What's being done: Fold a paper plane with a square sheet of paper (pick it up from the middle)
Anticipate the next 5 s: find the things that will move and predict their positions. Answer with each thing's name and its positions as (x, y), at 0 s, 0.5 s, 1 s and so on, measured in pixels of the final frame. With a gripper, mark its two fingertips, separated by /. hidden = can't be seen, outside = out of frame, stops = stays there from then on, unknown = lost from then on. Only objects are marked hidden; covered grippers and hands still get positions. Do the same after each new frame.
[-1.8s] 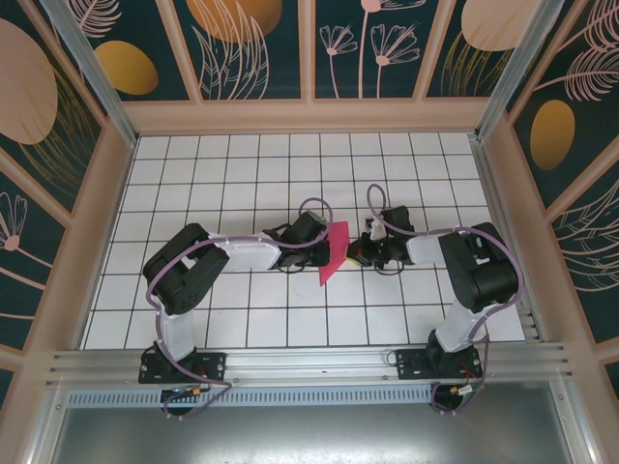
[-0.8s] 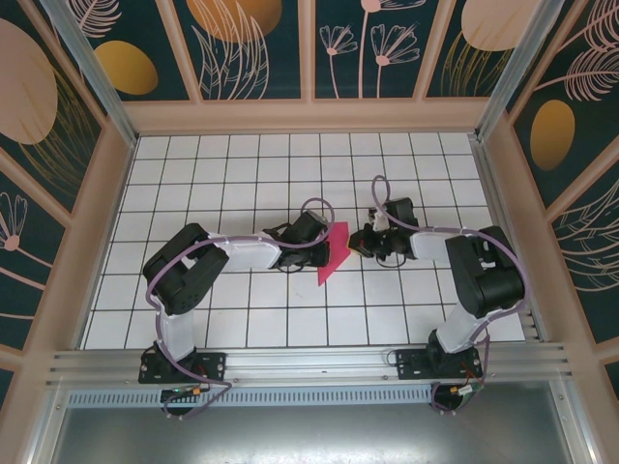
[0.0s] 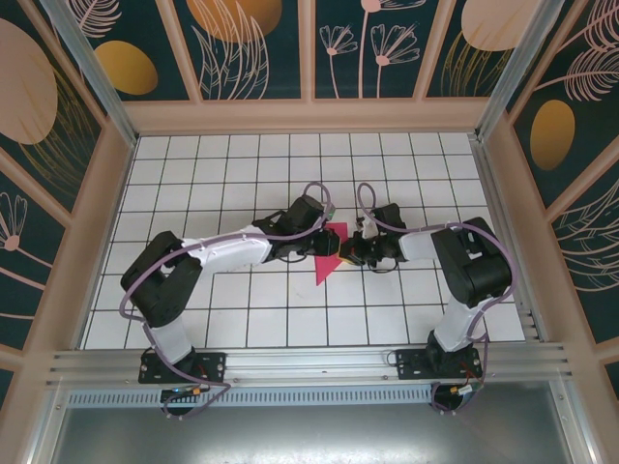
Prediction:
robot's left gripper: (334, 245)/(337, 246) (337, 267)/(339, 267) (333, 270)/(336, 270) (323, 280)/(326, 280) (315, 288)/(318, 288) (331, 240)/(334, 240) (321, 248)/(324, 248) (317, 252)/(320, 252) stops
robot's right gripper: (338, 256)/(338, 256) (338, 256)/(338, 256) (338, 256)/(338, 256) (337, 256)/(337, 256) (338, 255)/(338, 255) (342, 238)/(343, 239) (347, 244)/(352, 247) stops

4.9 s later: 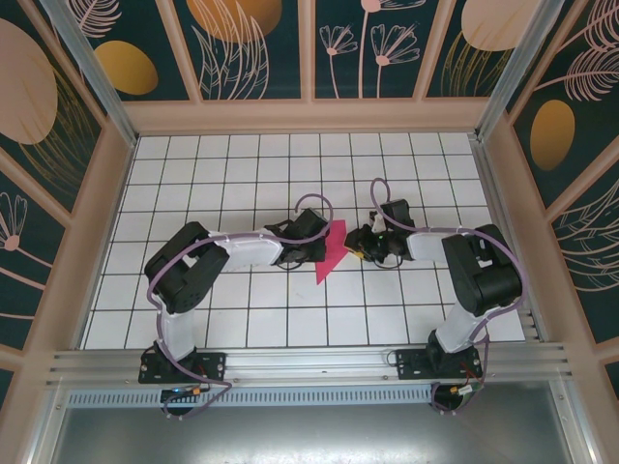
pink folded paper: (329, 246) (327, 246) (325, 246) (322, 246) (319, 246) (317, 245) (324, 241) (335, 234) stops
robot's left gripper: (316, 251)/(319, 251) (315, 250)/(319, 250) (316, 246)/(321, 246) (315, 247)/(319, 247) (310, 249)/(314, 249) (303, 248)/(310, 248) (310, 252)/(324, 253) (312, 258)/(327, 261) (315, 251)/(328, 255) (314, 254)/(327, 257) (315, 253)/(322, 255)
robot's right gripper: (345, 245)/(350, 250) (346, 245)/(352, 249) (342, 245)/(349, 250) (335, 244)/(341, 248) (325, 247)/(331, 250) (324, 251)/(325, 251) (328, 238)/(329, 238) (334, 237)/(335, 237) stops

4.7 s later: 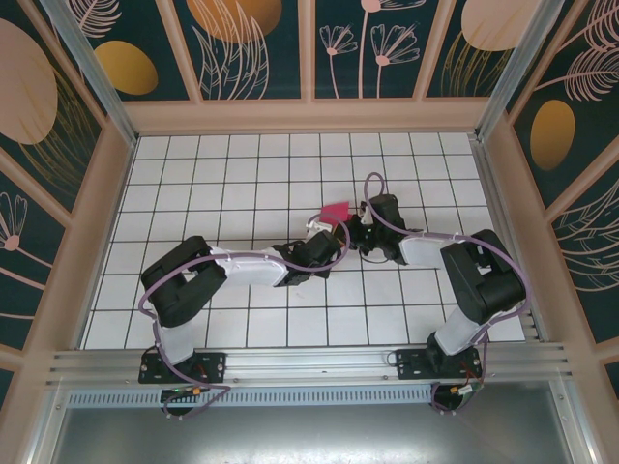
pink folded paper: (336, 230) (339, 233) (339, 242) (339, 251) (340, 252) (342, 249) stops
robot's left gripper: (314, 254)/(324, 257) (316, 252)/(320, 254) (301, 263)/(305, 264) (309, 270)/(311, 271) (313, 269)/(316, 270) (318, 262)/(324, 265) (320, 262)/(326, 265) (322, 263)/(325, 264) (323, 265)/(326, 266) stops
robot's right gripper: (333, 234)/(333, 234) (333, 234)/(334, 235) (349, 217)/(359, 225) (346, 229)/(355, 235) (344, 250)/(346, 251) (341, 259)/(343, 260) (342, 262)/(343, 263) (342, 262)/(343, 263) (342, 262)/(343, 263) stops

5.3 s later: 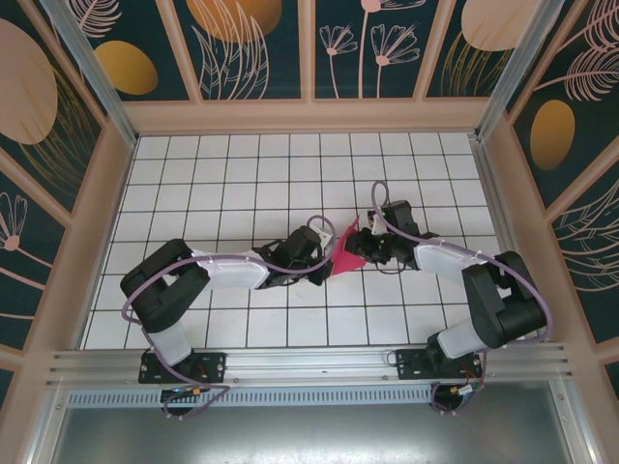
robot's left gripper: (327, 266)/(330, 267) (320, 263)/(331, 268) (321, 261)/(332, 268) (321, 264)/(330, 270) (321, 263)/(331, 269) (324, 261)/(330, 265) (328, 265)/(329, 265) (335, 272)/(335, 272) (343, 269)/(344, 270) stops

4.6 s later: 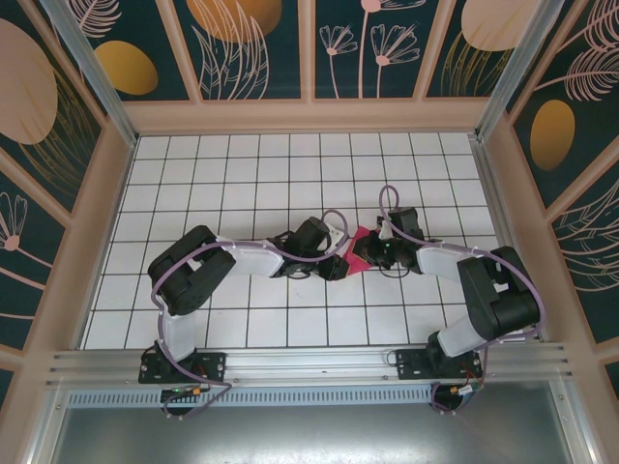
robot's right gripper: (353, 251)/(354, 252) (353, 250)/(355, 252) (355, 250)/(357, 252) (355, 250)/(358, 252) (355, 247)/(357, 248) (353, 247)/(355, 249) (351, 246)/(354, 248) (350, 243)/(353, 245) (349, 245)/(351, 247) (348, 245)/(350, 247) (346, 239)/(348, 241)

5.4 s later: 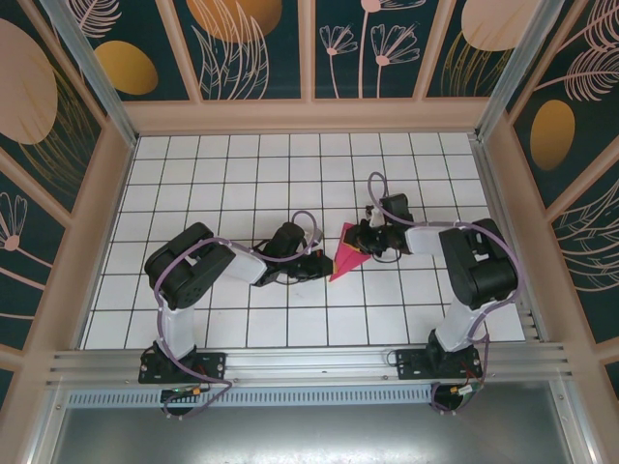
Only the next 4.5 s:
pink folded paper: (350, 249) (347, 248) (343, 247) (333, 243) (333, 243) (333, 243) (334, 243) stops
robot's left gripper: (334, 270)/(335, 270) (334, 270)/(334, 270) (329, 270)/(329, 270) (321, 268)/(322, 267) (321, 267)/(321, 267) (318, 266)/(318, 266) (319, 267)/(320, 267) (319, 269)/(320, 269) stops
robot's right gripper: (343, 241)/(346, 243) (341, 242)/(344, 244) (344, 232)/(348, 235) (345, 237)/(348, 239) (339, 245)/(340, 246) (340, 246)/(340, 246) (339, 246)/(340, 246) (340, 250)/(341, 250) (347, 247)/(348, 248) (333, 244)/(333, 244)

